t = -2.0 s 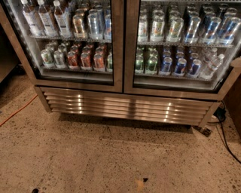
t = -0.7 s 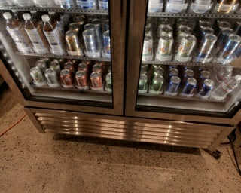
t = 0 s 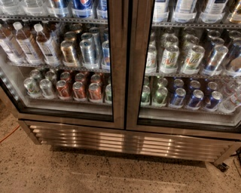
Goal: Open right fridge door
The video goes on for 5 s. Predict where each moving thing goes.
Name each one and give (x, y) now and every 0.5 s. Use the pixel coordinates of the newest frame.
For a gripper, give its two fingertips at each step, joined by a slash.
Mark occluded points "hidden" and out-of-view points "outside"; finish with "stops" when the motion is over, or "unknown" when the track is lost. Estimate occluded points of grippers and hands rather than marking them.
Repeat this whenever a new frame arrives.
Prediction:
robot gripper: (233, 65)/(232, 63) (228, 63)/(226, 61) (201, 54)/(198, 52) (174, 44)/(170, 41) (170, 41)/(166, 38) (163, 41)/(159, 38) (149, 44)/(146, 41) (148, 44)/(145, 41) (155, 49)/(152, 47) (156, 51)/(154, 49) (145, 44)/(143, 42)

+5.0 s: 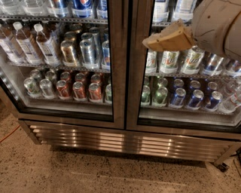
robot gripper: (145, 44)/(143, 42) (140, 38)/(137, 35) (134, 31)/(132, 29) (131, 25)/(129, 22) (130, 22)/(128, 19) (128, 16)/(127, 13) (127, 11)/(126, 8) (126, 6)/(124, 2) (127, 2)/(125, 0) (130, 0)/(129, 0) (132, 0)/(131, 0)

